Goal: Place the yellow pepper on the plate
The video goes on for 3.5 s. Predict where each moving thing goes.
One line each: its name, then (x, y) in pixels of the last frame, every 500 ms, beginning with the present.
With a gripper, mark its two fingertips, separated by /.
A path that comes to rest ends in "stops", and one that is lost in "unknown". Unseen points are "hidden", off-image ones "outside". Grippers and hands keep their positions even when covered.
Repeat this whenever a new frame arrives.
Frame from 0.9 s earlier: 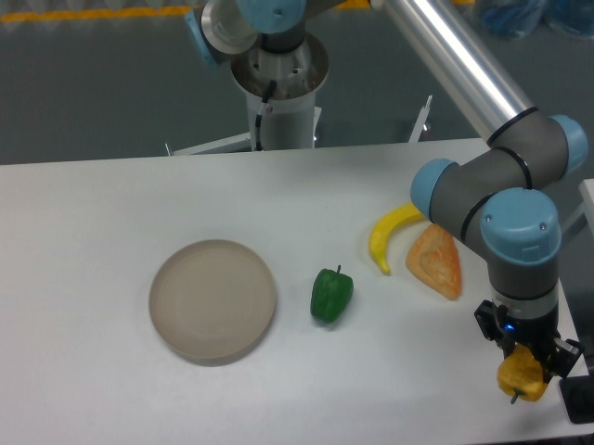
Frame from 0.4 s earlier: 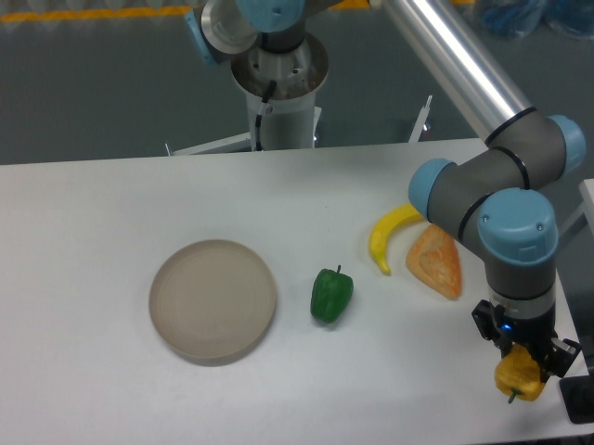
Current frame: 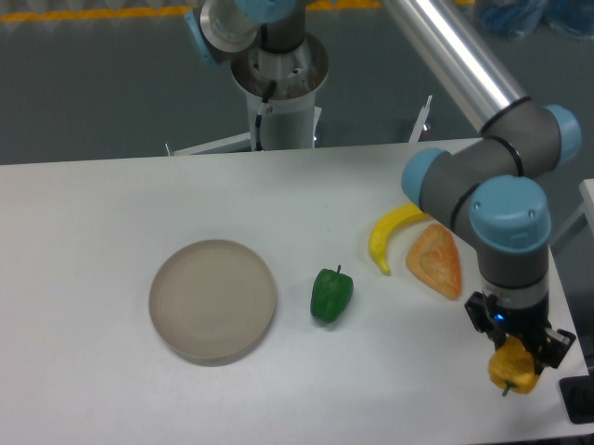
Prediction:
yellow pepper: (514, 364) (422, 315) (292, 284) (251, 287) (209, 291) stops
gripper: (543, 375)/(519, 363) (433, 312)/(409, 301) (302, 282)/(279, 277) (229, 281)/(208, 278) (223, 290)/(203, 286) (225, 296)/(201, 291) (236, 295)/(188, 286) (302, 285)/(251, 275)

